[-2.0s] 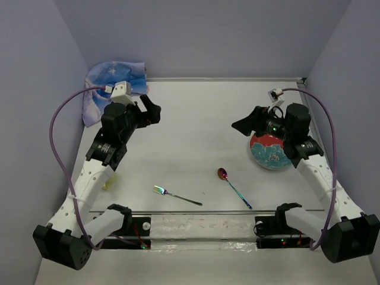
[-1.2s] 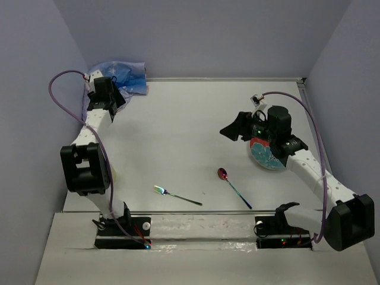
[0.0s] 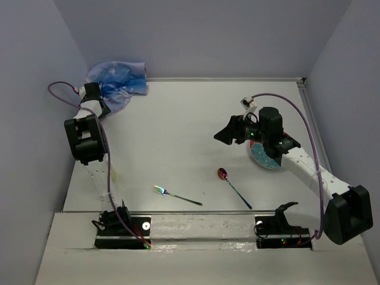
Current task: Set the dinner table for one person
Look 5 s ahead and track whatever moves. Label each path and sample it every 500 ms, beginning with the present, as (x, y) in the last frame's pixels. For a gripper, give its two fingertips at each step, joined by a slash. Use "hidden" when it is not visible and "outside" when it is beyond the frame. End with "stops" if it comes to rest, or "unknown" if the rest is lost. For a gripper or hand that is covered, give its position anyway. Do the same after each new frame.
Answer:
blue printed cloth placemat: (114, 89) (114, 89) (121, 90) (166, 103) (185, 110) (185, 109) (185, 109) (185, 108) (184, 104) (185, 106) (186, 107)
robot's left gripper: (95, 121)/(104, 115) (103, 115)/(103, 115) (137, 110)/(137, 110) (212, 117)/(219, 116) (168, 105)/(176, 101) (150, 123)/(158, 117) (148, 116)/(155, 110) (152, 112)/(152, 112) (154, 66)/(156, 65) (142, 114)/(156, 108) (165, 132)/(174, 129)
robot's right gripper: (214, 136)/(222, 134) (214, 136)/(222, 133) (215, 132)/(222, 129) (215, 130)/(223, 128) (223, 133)/(225, 133) (216, 143)/(229, 143) (218, 140)/(228, 140) (220, 140)/(220, 140) (223, 131)/(223, 131) (228, 132)/(228, 132) (236, 126)/(236, 126)

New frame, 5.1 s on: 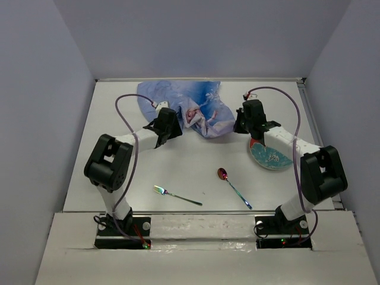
blue printed cloth placemat: (186, 107) (186, 107) (186, 108) (186, 109) (186, 109) (186, 109) (181, 115) stops
robot's left gripper: (170, 132)/(180, 129) (177, 129)/(179, 129) (155, 132)/(155, 132) (162, 133)/(166, 132) (169, 133)/(176, 132) (166, 137)/(166, 137) (137, 136)/(139, 135) (133, 151)/(140, 145) (132, 158)/(139, 152) (135, 151)/(136, 150) (133, 140)/(133, 140)
robot's right gripper: (236, 126)/(236, 126) (235, 126)/(235, 126) (236, 126)/(236, 126) (236, 131)/(236, 131) (235, 131)/(235, 131) (235, 131)/(235, 131) (241, 132)/(241, 132) (238, 129)/(250, 131) (229, 140)/(240, 141) (227, 142)/(237, 143) (228, 144)/(244, 145)

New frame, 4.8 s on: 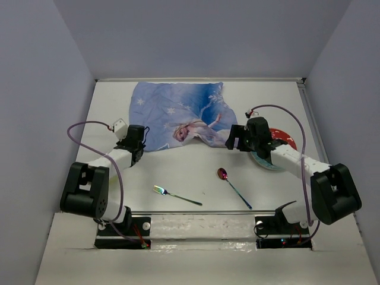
blue printed cloth placemat: (182, 116) (181, 115) (181, 115) (181, 115) (181, 115) (183, 116) (192, 118) (192, 107) (192, 80) (191, 104) (191, 122)
robot's left gripper: (134, 146)/(134, 146) (134, 141)/(134, 141) (134, 132)/(134, 132) (133, 151)/(141, 143) (135, 150)/(139, 147) (137, 145)/(137, 145) (136, 100)/(136, 100) (130, 67)/(130, 67) (123, 53)/(123, 53) (137, 123)/(137, 123) (138, 141)/(138, 141)
robot's right gripper: (226, 143)/(242, 144) (232, 143)/(244, 145) (233, 140)/(240, 143) (237, 140)/(237, 140) (235, 137)/(235, 137) (236, 133)/(236, 133) (247, 106)/(247, 106) (259, 72)/(259, 72) (262, 38)/(262, 38) (246, 118)/(246, 118) (245, 146)/(245, 146)

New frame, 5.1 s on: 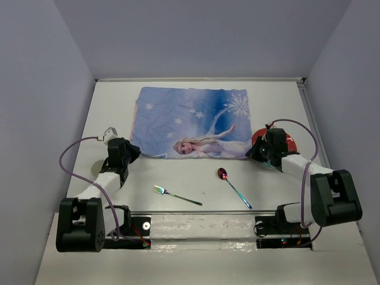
red and teal plate: (274, 149) (275, 148) (276, 148) (276, 148) (276, 148) (276, 148) (277, 145) (288, 145) (268, 119) (209, 116) (189, 117)
robot's left gripper: (137, 147)/(137, 147) (137, 153)/(137, 153) (131, 159)/(140, 151) (141, 144)/(154, 137) (167, 130)/(182, 132) (159, 133)/(175, 142) (155, 142)/(172, 151) (154, 141)/(171, 149) (150, 139)/(168, 147) (141, 138)/(161, 143) (137, 137)/(157, 141)
robot's right gripper: (246, 154)/(246, 154) (249, 157)/(249, 157) (248, 149)/(256, 153) (270, 136)/(280, 144) (301, 149)/(309, 163) (285, 157)/(289, 168) (284, 158)/(285, 161) (297, 157)/(297, 157) (291, 129)/(291, 129) (223, 118)/(223, 118) (207, 117)/(207, 117)

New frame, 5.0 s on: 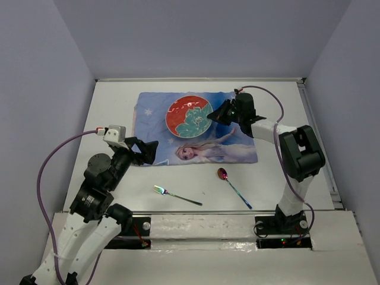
red and teal plate: (189, 116) (190, 125) stops
yellow-green mug: hidden hidden hidden hidden (100, 175) (101, 175) (108, 176) (129, 164) (191, 109) (239, 93) (238, 95)
robot's left gripper: (137, 137)/(157, 141) (137, 137)/(157, 141) (135, 137)/(155, 140) (115, 129)/(137, 127) (97, 127)/(118, 125) (96, 132)/(117, 131) (96, 137)/(116, 135) (95, 138)/(115, 136) (118, 140)/(137, 141) stops
robot's right gripper: (207, 116)/(207, 116) (206, 124)/(207, 125) (208, 116)/(220, 121) (149, 137)/(160, 131) (104, 165)/(116, 156) (102, 166)/(115, 160) (110, 167)/(113, 165) (126, 164)/(126, 164) (212, 95)/(212, 95) (249, 91)/(249, 91) (248, 92)/(248, 92)

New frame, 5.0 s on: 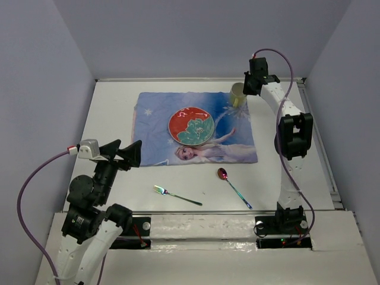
iridescent metal fork: (176, 195) (176, 195) (176, 195) (176, 195) (176, 195) (167, 187) (158, 133) stops
robot's right gripper: (248, 92)/(249, 92) (248, 93)/(249, 93) (243, 80)/(254, 82) (195, 147)/(203, 143) (181, 200)/(187, 192) (171, 191)/(171, 191) (158, 123)/(158, 123) (158, 129)/(158, 129) (160, 131)/(160, 131) (156, 131)/(162, 132) (180, 140)/(186, 139)

